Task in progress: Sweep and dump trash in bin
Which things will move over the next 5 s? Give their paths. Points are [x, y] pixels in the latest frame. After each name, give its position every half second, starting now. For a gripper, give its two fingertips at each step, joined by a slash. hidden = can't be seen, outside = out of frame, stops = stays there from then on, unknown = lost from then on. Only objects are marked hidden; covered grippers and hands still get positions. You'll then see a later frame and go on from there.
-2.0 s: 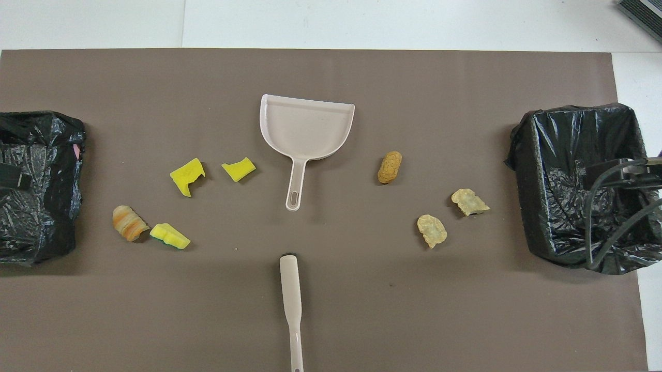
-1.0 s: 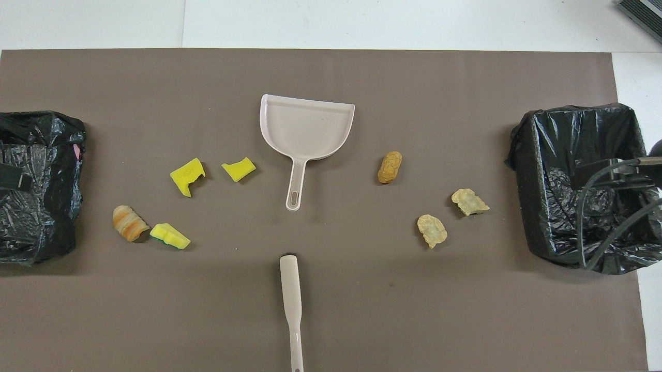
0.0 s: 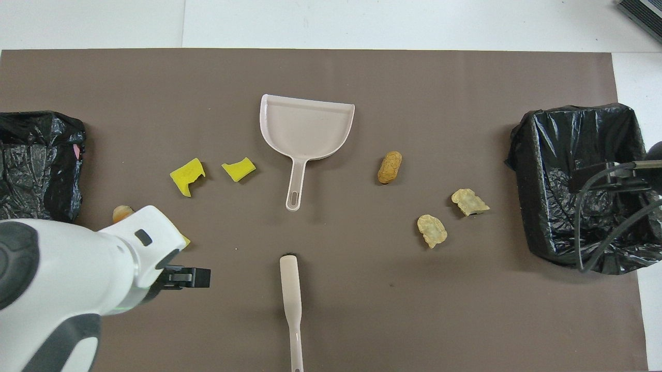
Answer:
beige hand brush: [293, 312] [293, 312] [293, 312] [293, 312] [293, 312] [277, 296] [254, 272] [235, 263] [103, 240] [100, 247] [139, 245]
striped croissant piece: [130, 223] [130, 223] [130, 223] [130, 223] [130, 223] [130, 223] [130, 223] [130, 223] [130, 223] [134, 222] [156, 216]
robot's left gripper: [197, 277]/[144, 276] [262, 316]/[216, 315] [301, 342]/[259, 343] [311, 340]/[277, 342] [302, 337]/[285, 338] [296, 326]/[285, 327] [244, 281]/[233, 284] [172, 253]/[160, 257] [101, 264]/[89, 267] [109, 277]/[97, 280] [154, 267]/[142, 270]
robot's right gripper: [631, 185]/[573, 185] [620, 199]/[564, 200] [615, 210]/[560, 211] [613, 216]/[558, 217] [611, 218]/[556, 219] [585, 207]/[531, 210] [504, 187]/[455, 186] [399, 190]/[356, 184] [344, 194]/[305, 186] [322, 188]/[287, 184] [312, 187]/[292, 185]

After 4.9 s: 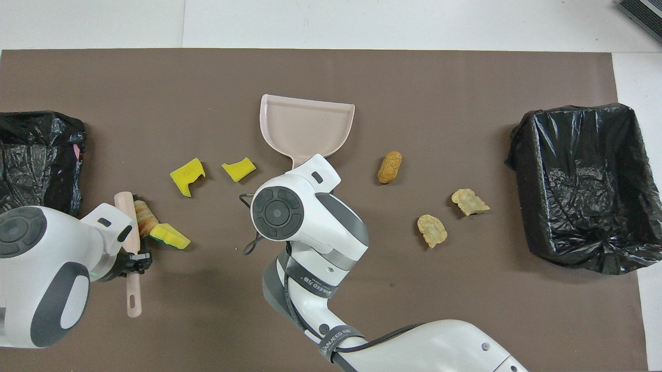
beige dustpan: [305, 134] [309, 131] [310, 117] [320, 146] [313, 175] [330, 194] [320, 193] [311, 192] [304, 191] [304, 193] [299, 209]
beige hand brush: [128, 249] [168, 234] [163, 210] [140, 194] [139, 188] [136, 195] [187, 207] [217, 214] [245, 232] [195, 249] [164, 275]
L-shaped yellow sponge piece: [187, 176] [190, 173] [190, 173] [190, 173] [190, 173] [190, 173] [218, 168] [248, 171] [284, 165] [283, 166] [278, 182]
small yellow-green sponge piece: [239, 169] [239, 169] [239, 169] [239, 169] [239, 169] [239, 169] [243, 170] [268, 176] [305, 186] [305, 186] [300, 201]
oblong yellow-green sponge piece: [170, 236] [194, 243] [194, 243] [194, 243] [194, 243] [194, 243] [200, 246] [204, 248] hidden [204, 247] [204, 247]
striped croissant piece: [143, 218] [193, 210] [193, 210] [193, 210] [193, 210] [193, 210] [212, 216] [231, 227] hidden [243, 241] [243, 241]
robot's left gripper: [142, 268]/[130, 271] [179, 254]/[167, 257] [172, 231]/[160, 233] [141, 213]/[130, 213] [130, 215]/[119, 214] [147, 225]/[136, 224] [192, 229]/[181, 228] [240, 242]/[229, 241] [253, 250]/[242, 249] [192, 274]/[179, 278] [189, 290]/[178, 297]
robot's right gripper: [316, 188]/[288, 186] [310, 182]/[298, 181] [325, 169]/[311, 171] [359, 200]/[345, 209] [380, 193]/[375, 207] [386, 186]/[385, 201] [373, 181]/[373, 195] [360, 181]/[360, 195] [359, 181]/[359, 194] [357, 183]/[359, 197] [355, 193]/[356, 207]

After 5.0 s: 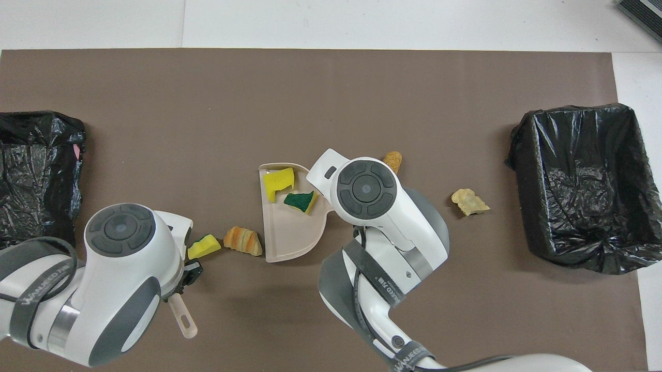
beige dustpan: [299, 210] [297, 211] [287, 208] [282, 204] [282, 200] [304, 187] [382, 175] [473, 165] [542, 169] [637, 186] [658, 185]
beige hand brush: [163, 276] [204, 268] [242, 258] [253, 270] [245, 288] [244, 289] [265, 301] [278, 317] [280, 317] [278, 313] [277, 312]
L-shaped yellow sponge piece: [278, 182] [276, 183] [273, 182] [269, 179] [268, 175] [290, 159] [363, 149] [452, 141] [518, 144] [611, 162] [629, 161]
small yellow-green sponge piece: [300, 202] [299, 202] [295, 203] [289, 198] [287, 192] [309, 178] [386, 166] [476, 157] [542, 160] [636, 176] [656, 175]
oblong yellow-green sponge piece: [204, 247] hidden [269, 210] [264, 212] [260, 213] [279, 199] [353, 189] [442, 178] [509, 181] [594, 199] [593, 200]
striped croissant piece: [243, 241] [243, 241] [271, 236] [287, 228] [289, 221] [309, 209] [388, 197] [475, 189] [542, 193] [631, 209] [626, 204]
robot's left gripper: [190, 290]/[179, 297] [246, 274]/[237, 279] [270, 268]/[261, 272] [264, 286]/[254, 289] [250, 311]/[239, 314] [251, 310]/[239, 313] [277, 322]/[265, 324] [287, 348]/[276, 349] [286, 342]/[275, 343] [285, 340]/[274, 341] [287, 261]/[244, 263]
robot's right gripper: [355, 193]/[356, 207] [347, 198]/[348, 211] [340, 199]/[340, 212] [339, 197]/[339, 210] [347, 187]/[346, 200] [371, 179]/[370, 193] [460, 162]/[461, 176] [571, 156]/[571, 171] outside outside outside

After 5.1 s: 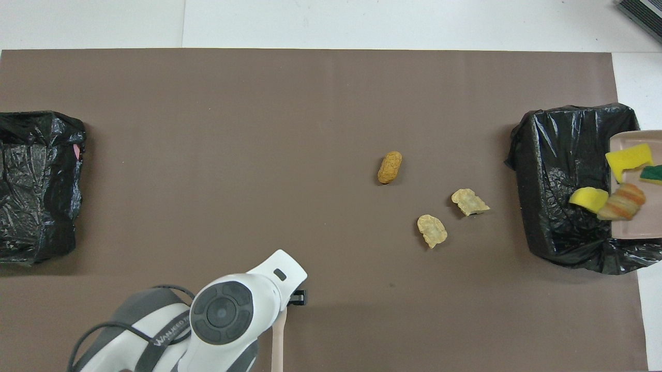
beige dustpan: [658, 184] [658, 187] [658, 188] [631, 181] [565, 161] [535, 149] [421, 129] [333, 132] [309, 133] [289, 134] [287, 134]
L-shaped yellow sponge piece: [629, 160] [600, 166] [607, 168] [607, 168] [607, 168] [607, 168] hidden [607, 168] stops
small yellow-green sponge piece: [656, 175] [652, 179] [626, 183] [606, 186] [606, 186] [606, 186] hidden [606, 186] stops
striped croissant piece: [622, 203] [564, 204] stops
robot's left gripper: [276, 242]/[232, 244] [181, 210]/[127, 209] [108, 183]/[48, 185] [55, 182]/outside [55, 183]/outside [53, 182]/outside [53, 182]/outside [52, 183]/outside [53, 183]/outside [53, 182]/outside [92, 157]/[30, 150]
robot's right gripper: outside outside outside outside [661, 181]/[653, 196] [572, 174]/[560, 183] [459, 168]/[444, 173] [347, 187]/[332, 188] [289, 186]/[276, 185] [313, 166]/[276, 161] [324, 201]/[280, 196]

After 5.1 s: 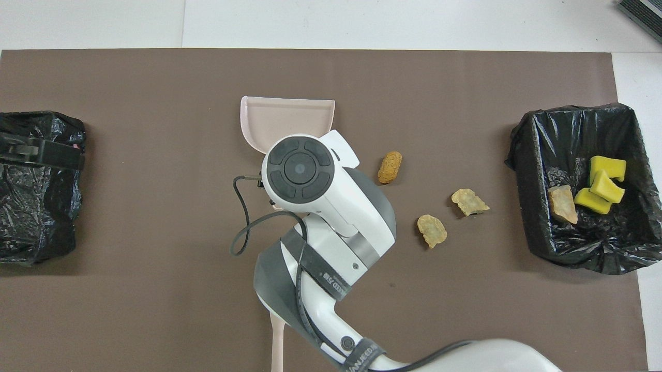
beige dustpan: [287, 134] [287, 134] [287, 134] [287, 134] [286, 134] [284, 134] [266, 137] [242, 148] [242, 164] [248, 186] [254, 212]
beige hand brush: [277, 312] [277, 312] [277, 312] [280, 313] [286, 312] [321, 301] [375, 280] [458, 255] [485, 248] [460, 252] [430, 257]
pale dumpling: [431, 230] [431, 230] [431, 230] [431, 230] [431, 230] [431, 230] [431, 230] [431, 230] [431, 230] [420, 228] [408, 226]
robot's left gripper: [110, 150]/[50, 143] [209, 135]/[160, 133] [280, 164]/[240, 163] [289, 169]/[252, 171] [298, 169]/[262, 172] [286, 168]/[271, 169] [268, 178]/[254, 177] [214, 185]/[200, 178] [205, 202]/[195, 190] [211, 237]/[204, 225] [211, 239]/[205, 226]
robot's right gripper: [324, 214]/[280, 210] [312, 283]/[269, 279] [302, 347]/[261, 343] [298, 350]/[265, 347] [289, 347]/[278, 346] [320, 335]/[309, 332] [389, 307]/[378, 301] [462, 282]/[450, 276] [502, 276]/[490, 273] [480, 294]/[469, 294] [434, 287]/[423, 285]

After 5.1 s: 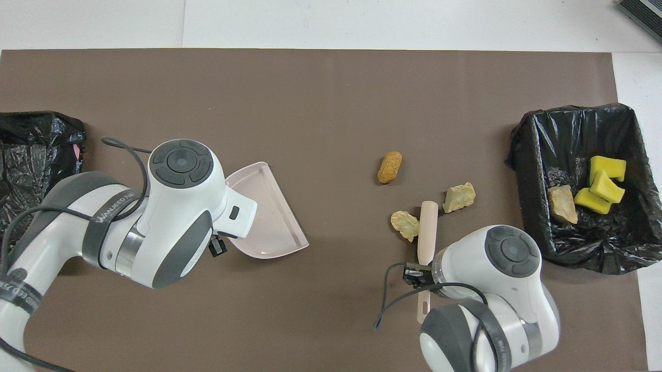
beige dustpan: [255, 216] [260, 215] [264, 212] [268, 209] [270, 207] [275, 209] [279, 211] [279, 212] [279, 213] [271, 211] [252, 208]
beige hand brush: [425, 257] [419, 238] [417, 218] [467, 215] [496, 224] [483, 224] [436, 204] [368, 210] [311, 224] [321, 239] [337, 276]
golden-brown nugget: [390, 167] [397, 163] [405, 157] [405, 159] [405, 159] [405, 159] [397, 158] [333, 172] [272, 191] [266, 189] [249, 183]
pale dumpling: [405, 225] [380, 214] [357, 202] [353, 200] [353, 200] [353, 200] [353, 200] [317, 212] [273, 225] [262, 222] [240, 217]
pale dumpling: [459, 197] hidden hidden hidden [459, 197] [447, 197] [413, 192] [347, 203] [295, 222] [293, 218] [277, 218]
robot's left gripper: [212, 238]/[206, 225] [214, 228]/[210, 214] [220, 229]/[217, 215] [225, 223]/[222, 210] [231, 228]/[227, 215] [235, 230]/[231, 217] [235, 233]/[231, 220] [235, 234]/[231, 221] [234, 234]/[230, 222] [233, 234]/[230, 220] [191, 226]/[188, 211]
robot's right gripper: [425, 285]/[415, 282] [377, 264]/[366, 261] [398, 248]/[387, 246] [483, 240]/[471, 238] [501, 260]/[489, 259] [455, 234]/[444, 235] [417, 223]/[407, 224] [356, 248]/[345, 251] [319, 251]/[307, 254] [356, 265]/[344, 267] [345, 312]/[332, 314]

